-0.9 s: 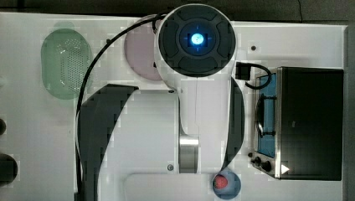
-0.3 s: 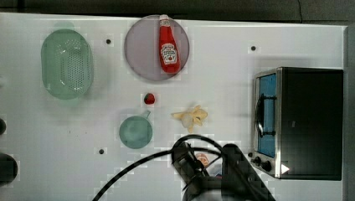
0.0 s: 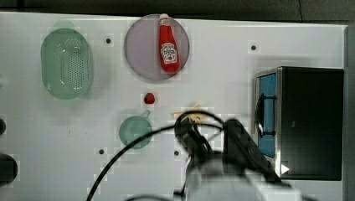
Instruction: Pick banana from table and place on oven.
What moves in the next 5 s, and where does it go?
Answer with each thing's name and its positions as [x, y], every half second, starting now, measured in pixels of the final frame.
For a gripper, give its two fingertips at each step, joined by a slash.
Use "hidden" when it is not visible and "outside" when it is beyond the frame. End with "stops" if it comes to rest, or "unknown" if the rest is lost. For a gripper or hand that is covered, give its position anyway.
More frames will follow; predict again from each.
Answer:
peeled toy banana: [190, 118] [190, 118] [190, 118] [190, 118] [190, 118] [190, 117] [192, 105] [210, 101] hidden [316, 122] [307, 125]
gripper: [217, 164]/[192, 128] [204, 136]/[188, 111] [198, 133]/[184, 112] [203, 133]/[191, 113] [198, 123]/[190, 112] [194, 122]/[189, 114] [197, 118]/[190, 108] [212, 110]/[203, 95] [272, 107]/[264, 96] [333, 125]/[325, 115] [334, 136]/[325, 124]

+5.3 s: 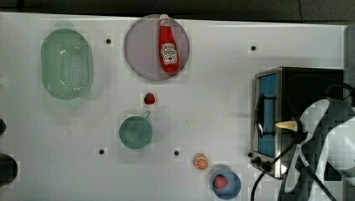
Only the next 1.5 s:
gripper: [325, 138]/[310, 119] [331, 136]/[309, 113] [295, 126]/[269, 99] [198, 125]/[173, 94]

